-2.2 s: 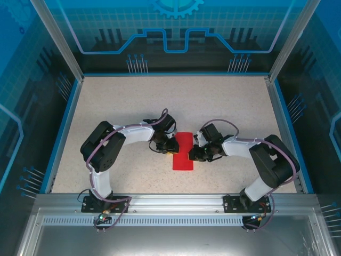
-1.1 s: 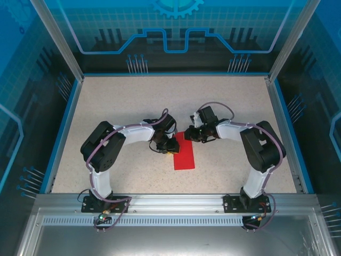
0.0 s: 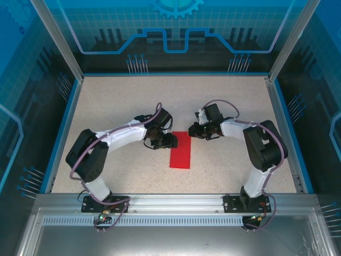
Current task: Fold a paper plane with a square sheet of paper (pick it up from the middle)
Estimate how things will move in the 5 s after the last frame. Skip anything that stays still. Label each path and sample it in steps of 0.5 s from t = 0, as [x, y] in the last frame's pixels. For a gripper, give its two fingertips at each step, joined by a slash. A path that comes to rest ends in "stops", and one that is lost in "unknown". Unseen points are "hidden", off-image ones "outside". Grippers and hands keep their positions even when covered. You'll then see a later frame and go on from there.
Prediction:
robot's left gripper: [165, 148]/[175, 147] [166, 165]/[177, 163] [166, 168]/[178, 165] [166, 165]/[177, 162] [165, 166]/[176, 163] [167, 165]/[178, 162] [165, 163]/[176, 159] [166, 151]/[177, 148] [169, 148]/[180, 146] stops
robot's right gripper: [189, 134]/[190, 134] [187, 142]/[188, 142] [186, 150]/[187, 150] [187, 163]/[188, 162] stops

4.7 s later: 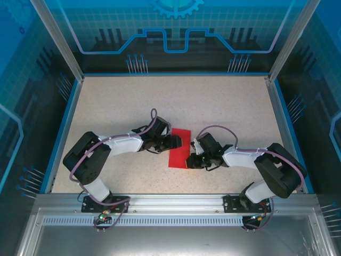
robot's left gripper: [170, 147]/[180, 145] [170, 149]/[179, 147] [170, 151]/[178, 149] [169, 148]/[179, 147] [170, 147]/[179, 146] [171, 146]/[180, 145] [172, 149]/[178, 148] [172, 154]/[178, 153] [172, 159]/[177, 158] [172, 162]/[177, 162] [172, 165]/[175, 164]

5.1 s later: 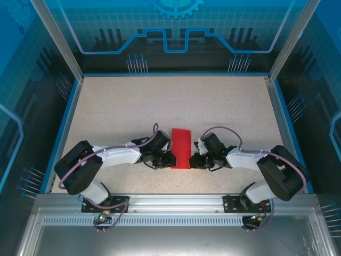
robot's left gripper: [172, 165]/[175, 165] [173, 166]/[173, 166] [176, 163]/[177, 163] [176, 163]/[178, 163] [178, 161]/[179, 161] [178, 161]/[180, 160] [177, 159]/[181, 157] [177, 158]/[181, 156] [175, 157]/[181, 155] [175, 143]/[181, 141] [175, 148]/[182, 146]
robot's right gripper: [189, 165]/[191, 165] [189, 165]/[191, 165] [189, 161]/[191, 161] [187, 153]/[189, 154] [188, 155]/[190, 155] [188, 156]/[190, 155] [183, 162]/[187, 161] [181, 165]/[185, 163] [179, 161]/[181, 161] [181, 160]/[181, 160] [181, 159]/[182, 158]

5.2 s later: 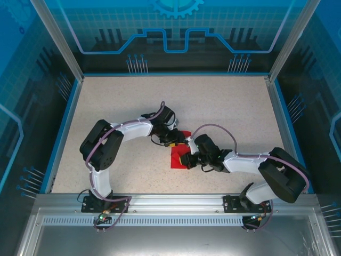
robot's left gripper: [177, 145]/[184, 143] [181, 144]/[188, 143] [181, 147]/[188, 146] [181, 146]/[188, 146] [181, 146]/[188, 146] [183, 144]/[190, 143] [183, 142]/[190, 141] stops
robot's right gripper: [181, 159]/[181, 159] [181, 162]/[181, 162] [182, 161]/[182, 161] [185, 160]/[185, 160] [188, 159]/[188, 159] [190, 159]/[190, 159] [190, 159]/[190, 159] [189, 156]/[189, 156] [191, 155]/[191, 155] stops

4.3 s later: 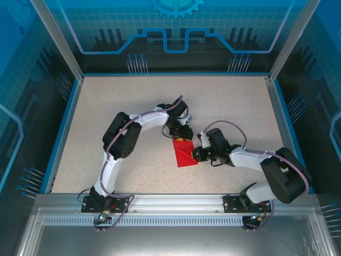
robot's left gripper: [185, 141]/[190, 141] [185, 140]/[190, 141] [185, 141]/[190, 141] [186, 141]/[191, 141] [186, 141]/[191, 141] [186, 141]/[191, 141] [186, 140]/[191, 141] [186, 140]/[192, 140] [186, 138]/[193, 138] [183, 146]/[188, 146] [184, 149]/[189, 148]

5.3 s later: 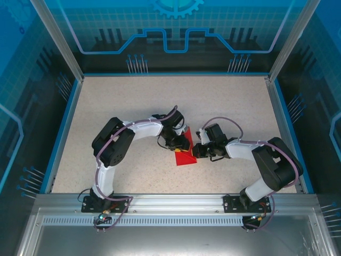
robot's left gripper: [182, 151]/[187, 151] [182, 151]/[187, 151] [182, 151]/[187, 151] [182, 151]/[187, 151] [182, 151]/[187, 151] [182, 151]/[187, 151] [182, 151]/[187, 151] [182, 151]/[187, 151] [180, 149]/[185, 149] [174, 143]/[179, 144] [185, 147]/[189, 147]
robot's right gripper: [193, 153]/[193, 153] [193, 153]/[194, 153] [196, 151]/[197, 150] [194, 156]/[194, 156] [194, 158]/[194, 158] [195, 161]/[195, 161] [192, 158]/[192, 158] [191, 160]/[191, 160] [192, 160]/[192, 160] stops

